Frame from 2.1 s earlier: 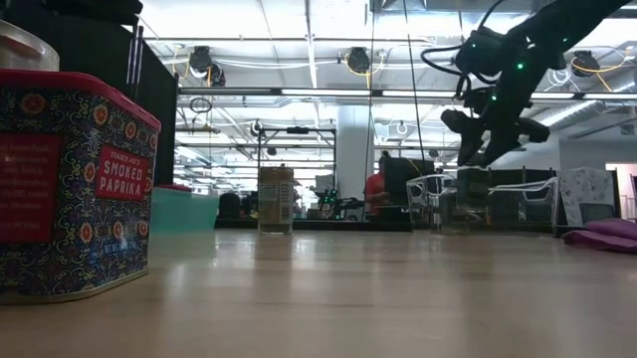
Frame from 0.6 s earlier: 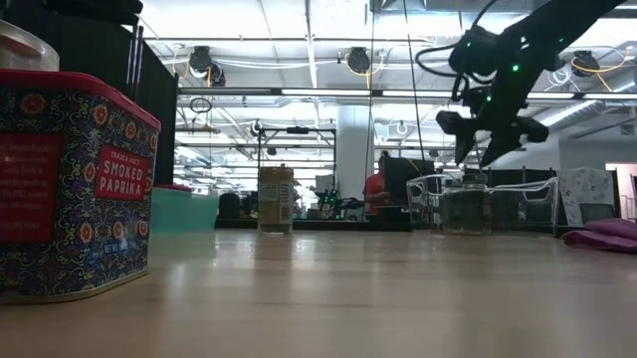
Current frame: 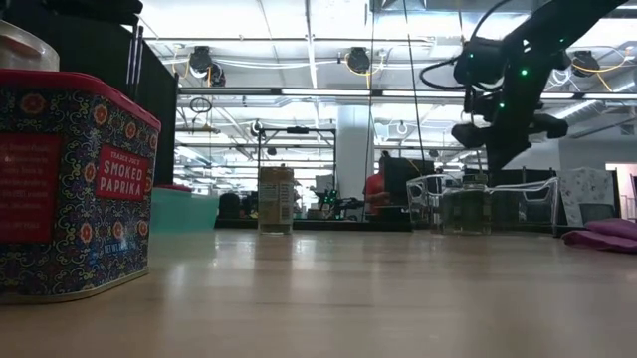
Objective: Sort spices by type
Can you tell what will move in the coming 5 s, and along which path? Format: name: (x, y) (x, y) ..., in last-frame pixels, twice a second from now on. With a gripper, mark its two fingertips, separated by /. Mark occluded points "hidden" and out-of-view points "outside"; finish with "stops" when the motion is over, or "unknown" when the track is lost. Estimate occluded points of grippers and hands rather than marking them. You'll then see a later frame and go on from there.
robot's left gripper: (134, 21)/(137, 8) (134, 21)/(137, 9) (134, 21)/(137, 9) (134, 21)/(137, 9) (134, 21)/(137, 9) (134, 21)/(137, 9) (134, 21)/(137, 9) outside outside outside outside
robot's right gripper: (491, 172)/(492, 172) (483, 176)/(483, 176) (479, 177)/(479, 177) (475, 174)/(475, 174) (481, 176)/(481, 176) (481, 170)/(481, 170) (464, 141)/(464, 141) (413, 66)/(413, 66) (435, 47)/(435, 47) (457, 111)/(457, 111) (455, 111)/(455, 111)

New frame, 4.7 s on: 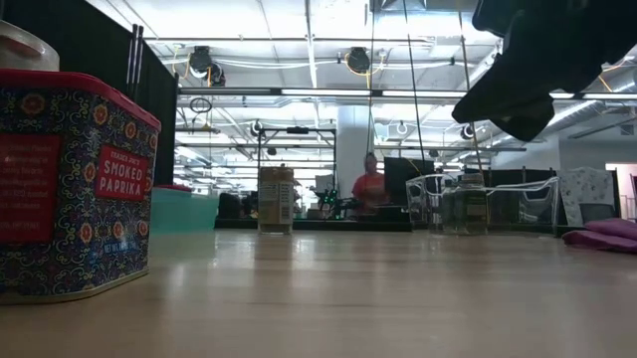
robot's left gripper: outside outside outside (304, 20)/(316, 1) (288, 62)/(312, 48) (271, 81)/(284, 59) (275, 129)/(285, 129) (283, 145)/(280, 148) (270, 149)/(272, 154) (273, 154)/(272, 152) (276, 174)/(275, 172)
robot's right gripper: (456, 111)/(456, 111) (455, 112)/(455, 112) (433, 127)/(433, 127) (455, 146)/(455, 146) (508, 192)/(508, 192) (506, 192)/(506, 192) (483, 183)/(483, 183) (483, 180)/(483, 180) (479, 177)/(479, 177) stops

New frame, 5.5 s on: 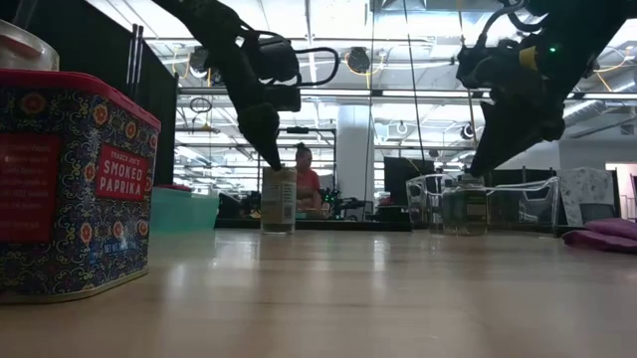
glass jar of tan spice: (279, 201) (279, 201) (279, 201) (279, 201) (279, 201) (279, 200) (284, 200) (291, 201) stops
robot's left gripper: (275, 174)/(274, 173) (275, 174)/(274, 173) (273, 175)/(272, 174) (273, 175)/(272, 174) (272, 175)/(271, 174) (267, 176)/(267, 178) (263, 177)/(264, 180) stops
robot's right gripper: (472, 174)/(472, 174) (467, 172)/(467, 172) (463, 169)/(463, 169) (460, 167)/(460, 167) (459, 166)/(459, 166) (453, 161)/(453, 161) stops

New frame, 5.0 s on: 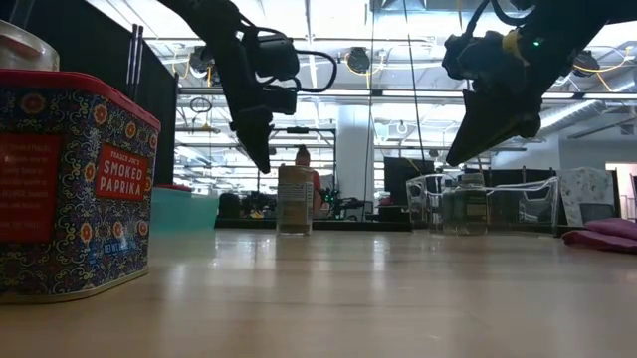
robot's left gripper: (261, 175)/(262, 176) (272, 138)/(274, 133) (274, 126)/(275, 123) (284, 118)/(285, 113) (284, 109)/(277, 100) (283, 108)/(276, 99) (277, 108)/(261, 91) (271, 98)/(240, 73) (230, 95)/(202, 46) (246, 106)/(229, 87) (293, 133)/(290, 128)
robot's right gripper: (449, 162)/(449, 162) (449, 162)/(449, 162) (448, 161)/(448, 161) (446, 161)/(446, 161) (442, 157)/(442, 157) (442, 157)/(442, 157) (442, 157)/(442, 157) (442, 157)/(442, 157) (441, 157)/(441, 157) (443, 158)/(443, 158) (446, 137)/(446, 137)

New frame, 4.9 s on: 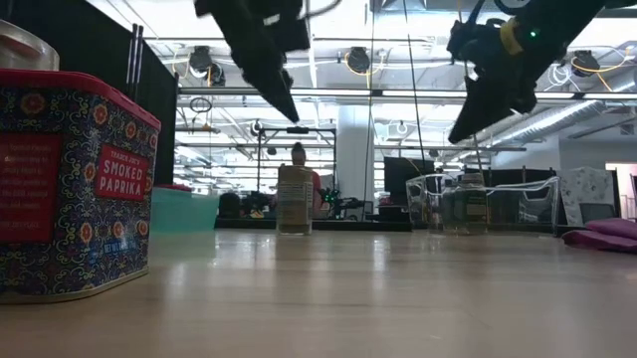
glass jar of tan spice: (295, 201) (295, 201) (295, 201) (295, 201) (295, 201) (295, 201) (296, 180) (297, 158) (293, 141) (272, 137) (216, 47)
robot's left gripper: (293, 124)/(287, 116) (298, 153)/(296, 149) (295, 167)/(295, 165) (295, 168)/(296, 165) (294, 168)/(297, 164) (293, 196)/(296, 194) (299, 197)/(300, 196) (299, 169)/(301, 168) (302, 137)/(303, 133) (284, 134)/(283, 125) (241, 52)/(225, 25)

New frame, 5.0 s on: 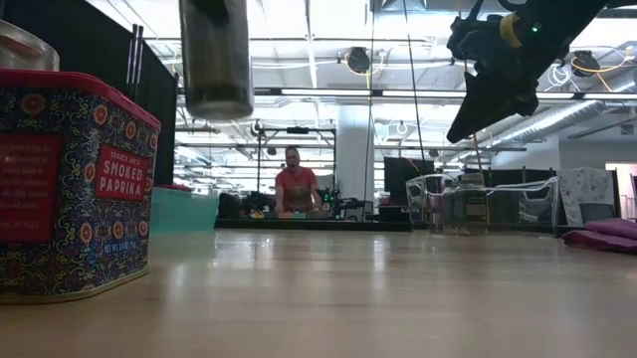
glass jar of tan spice: (216, 47) (80, 20) (26, 28) (5, 52) hidden hidden hidden hidden hidden hidden hidden
robot's left gripper: (241, 52)/(225, 25) (113, 29)/outside (51, 27)/outside (15, 49)/outside outside outside outside (2, 163)/outside outside outside outside

